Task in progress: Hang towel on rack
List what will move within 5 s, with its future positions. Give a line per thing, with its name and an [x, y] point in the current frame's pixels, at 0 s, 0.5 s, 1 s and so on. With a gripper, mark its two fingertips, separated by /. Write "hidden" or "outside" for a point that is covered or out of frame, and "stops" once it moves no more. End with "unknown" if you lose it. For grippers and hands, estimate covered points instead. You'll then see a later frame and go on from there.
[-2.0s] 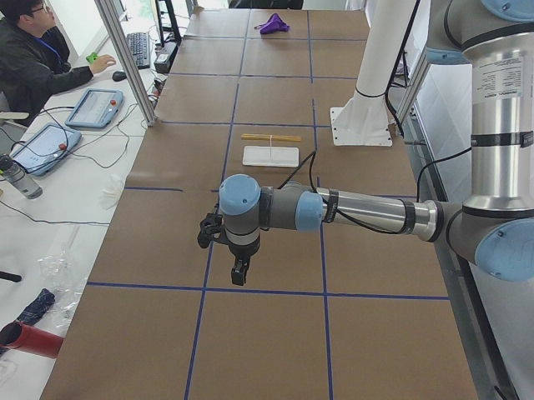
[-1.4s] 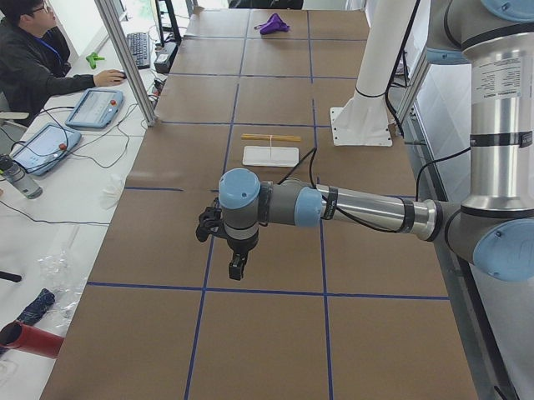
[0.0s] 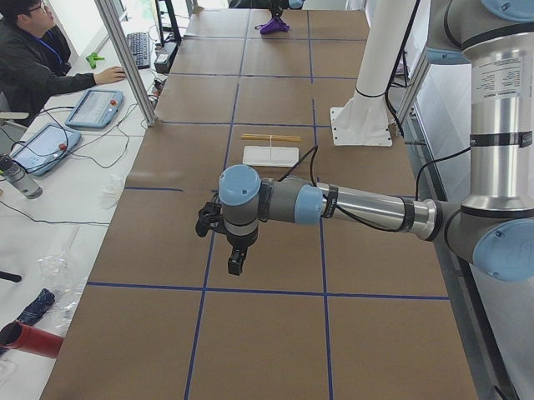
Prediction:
purple towel: [273, 25] [261, 26] [250, 27] [242, 43] [244, 61] [253, 68] [261, 75] [266, 78] [266, 80] [267, 87] [269, 104]
left gripper: [234, 274]/[237, 268] [212, 250]/[216, 244] [190, 226]/[195, 220] [189, 189]/[194, 185] [216, 144]/[218, 141] [229, 122]/[232, 118] [243, 100]/[246, 96] [252, 88]/[256, 85] [259, 85]/[263, 83] [264, 85]/[267, 83] [267, 91]/[269, 90]
right gripper: [274, 17]/[278, 17] [261, 16]/[265, 16] [249, 15]/[252, 15] [241, 28]/[244, 28] [241, 45]/[244, 45] [250, 52]/[253, 52] [259, 59]/[262, 59] [263, 63]/[267, 63] [264, 63]/[267, 63] [263, 62]/[268, 62] [259, 60]/[268, 60]

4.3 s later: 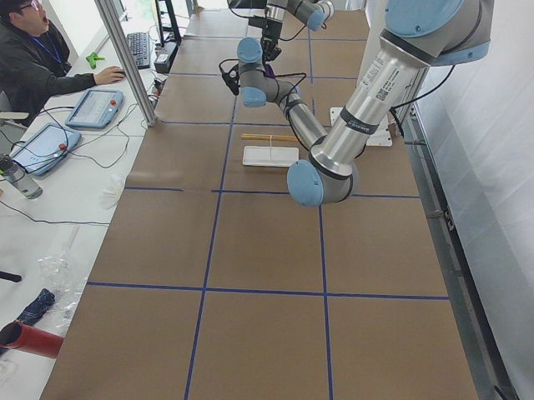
purple towel: [266, 81] [268, 98] [270, 116] [264, 125] hidden hidden hidden [255, 145] stops
left gripper: [264, 82]/[267, 81] [266, 89]/[268, 88] [268, 96]/[269, 95] [262, 115]/[264, 113] [258, 134]/[261, 131] [255, 154]/[258, 149] [252, 174]/[255, 167] [248, 195]/[250, 189] [233, 234]/[235, 228] [222, 270]/[225, 263] [231, 286]/[233, 279]
right gripper: [264, 63]/[268, 63] [261, 61]/[268, 61] [257, 58]/[268, 58] [253, 51]/[264, 53] [251, 41]/[261, 45] [248, 31]/[257, 37] [249, 21]/[257, 29] [255, 11]/[262, 19] outside outside outside

